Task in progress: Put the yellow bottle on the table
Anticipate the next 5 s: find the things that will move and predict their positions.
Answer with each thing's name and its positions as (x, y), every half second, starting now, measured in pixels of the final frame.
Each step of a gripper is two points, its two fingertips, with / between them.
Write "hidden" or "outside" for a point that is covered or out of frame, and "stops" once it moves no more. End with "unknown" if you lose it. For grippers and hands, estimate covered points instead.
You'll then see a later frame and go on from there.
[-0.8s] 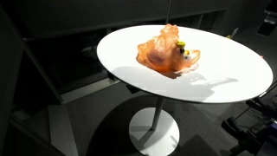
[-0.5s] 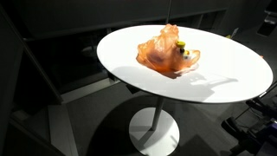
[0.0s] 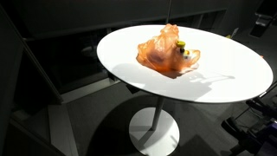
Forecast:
gripper: outside/(258, 36) (237, 29)/(219, 33) (204, 35)/(190, 38) (188, 41)/(175, 45) (184, 39)/(171, 43) (190, 27)/(177, 31) (204, 22)/(190, 28) (207, 26)/(193, 33) (202, 31)/(188, 38) (193, 32)/(181, 39) (188, 31)/(175, 38)

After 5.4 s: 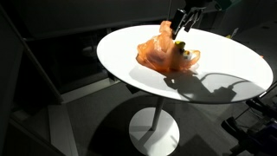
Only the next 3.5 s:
yellow bottle with yellow cap: (178, 55) (178, 55) (179, 55) (181, 49) (192, 35) (204, 29) (215, 36) (222, 41)
gripper: (185, 32)/(173, 39) (186, 37)/(172, 44) (184, 42)/(174, 46) (185, 40)/(178, 43) (197, 20)/(189, 23) (215, 12)/(207, 14) (228, 23)/(219, 26) (226, 35)/(218, 38)

